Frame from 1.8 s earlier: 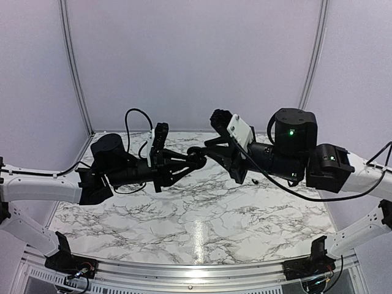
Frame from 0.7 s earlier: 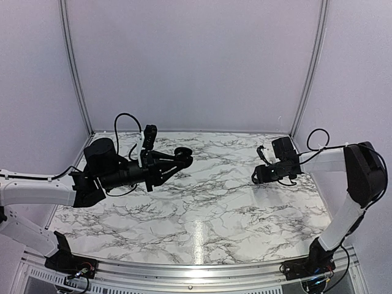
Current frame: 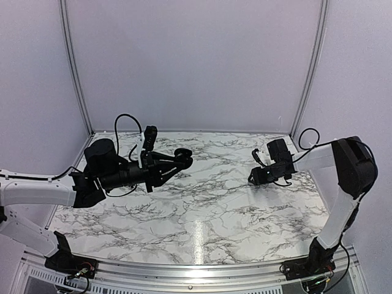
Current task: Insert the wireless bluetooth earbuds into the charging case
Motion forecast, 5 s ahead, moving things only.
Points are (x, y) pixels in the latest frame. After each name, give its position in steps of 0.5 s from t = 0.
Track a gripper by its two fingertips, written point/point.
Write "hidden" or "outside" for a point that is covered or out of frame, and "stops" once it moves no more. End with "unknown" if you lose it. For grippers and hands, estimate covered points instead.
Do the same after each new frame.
black wireless earbud: hidden hidden hidden hidden hidden hidden hidden (238, 184) hidden hidden (224, 186)
robot's right gripper: (250, 180)/(257, 179) (241, 185)/(246, 183) (248, 170)/(254, 169) (252, 179)/(261, 179) (252, 181)/(258, 181) (242, 184)/(246, 183) (226, 192)/(230, 191) (242, 180)/(249, 180) (235, 184)/(240, 183) (218, 194)/(221, 193) (230, 182)/(233, 181)

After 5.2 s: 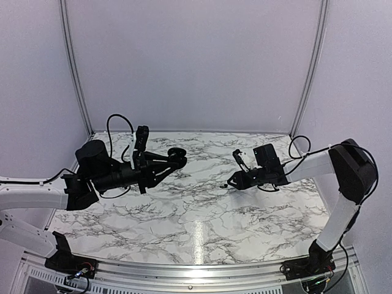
black round charging case: (178, 158) (178, 159) (177, 158) (177, 158) (177, 158) (177, 158) (177, 158) (176, 158) (174, 158) (172, 158) (169, 159)
black wireless earbud: (224, 186) (224, 186) (220, 190) (216, 193) (214, 195) (213, 197) (211, 199) (209, 203) hidden (210, 216) hidden
robot's left gripper: (175, 161)/(177, 166) (175, 162)/(177, 166) (175, 162)/(177, 166) (174, 162)/(176, 166) (174, 162)/(176, 166) (174, 162)/(176, 166) (174, 162)/(176, 166) (172, 162)/(174, 167) (171, 162)/(173, 166) (168, 161)/(170, 165) (166, 162)/(168, 167)
robot's right gripper: (228, 182)/(234, 181) (226, 187)/(230, 185) (224, 186)/(227, 185) (217, 191)/(219, 190) (210, 208)/(212, 207) (214, 191)/(219, 189) (212, 198)/(217, 196) (207, 199)/(210, 197) (202, 214)/(204, 211) (199, 209)/(204, 202) (206, 216)/(210, 209)

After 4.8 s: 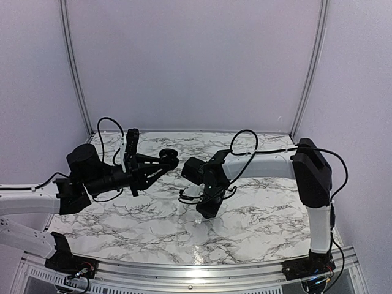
black round charging case: (169, 159) (168, 159) (167, 159) (165, 157) (157, 154) (159, 156) (161, 158) (160, 156) stops
black wireless earbud: hidden hidden hidden hidden (201, 141) (186, 149) (170, 156) (164, 155) (161, 157) (160, 153) (160, 153)
robot's left gripper: (166, 162)/(168, 167) (166, 163)/(168, 167) (164, 162)/(167, 167) (163, 160)/(165, 165) (155, 156)/(157, 163) (157, 161)/(159, 168) (160, 163)/(162, 170) (159, 160)/(161, 167) stops
robot's right gripper: (207, 217)/(211, 209) (207, 220)/(209, 214) (206, 218)/(207, 215) (199, 177)/(201, 175) (203, 137)/(204, 134) (186, 143)/(186, 140) (172, 154)/(172, 151) (168, 155)/(168, 152) (164, 156)/(165, 154) (163, 151)/(163, 149) (163, 149)/(164, 146)

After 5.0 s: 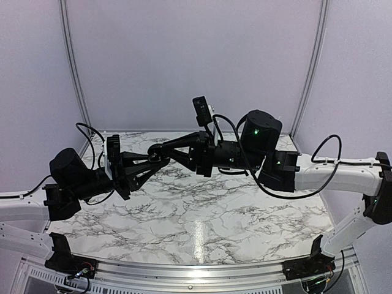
black round charging case: (159, 155) (157, 154) (157, 153) (155, 151) (154, 151) (154, 149) (158, 154) (164, 155) (166, 158) stops
robot's left gripper: (157, 159)/(160, 166) (156, 157)/(159, 164) (156, 155)/(158, 162) (154, 154)/(157, 161) (154, 154)/(156, 161) (153, 153)/(156, 159) (157, 158)/(158, 165) (163, 159)/(163, 165) (165, 162)/(166, 168) stops
robot's right gripper: (163, 149)/(164, 146) (162, 149)/(163, 147) (161, 147)/(162, 146) (159, 148)/(160, 146) (161, 148)/(164, 145) (160, 154)/(167, 147) (179, 145)/(184, 132) (170, 148)/(179, 129) (164, 157)/(174, 137) (162, 155)/(173, 139) (163, 157)/(173, 145)

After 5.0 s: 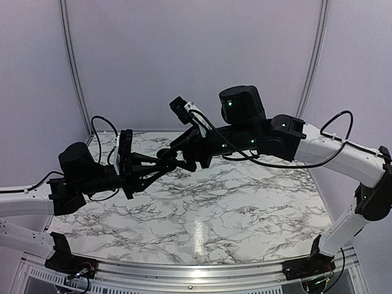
black round charging case: (167, 160) (167, 160) (167, 160) (166, 161) (166, 164) (167, 164) (167, 153) (157, 172) stops
robot's left gripper: (165, 164)/(167, 170) (165, 165)/(166, 171) (165, 163)/(166, 169) (165, 164)/(166, 170) (165, 164)/(166, 170) (166, 164)/(166, 169) (164, 155)/(167, 157) (154, 175)/(157, 174) (153, 176)/(156, 174) (151, 176)/(157, 174) (137, 176)/(154, 171)
robot's right gripper: (163, 158)/(173, 146) (167, 166)/(174, 151) (171, 168)/(174, 150) (170, 170)/(171, 155) (167, 173)/(168, 159) (166, 184)/(170, 158) (193, 171)/(200, 145) (199, 177)/(208, 154) stops

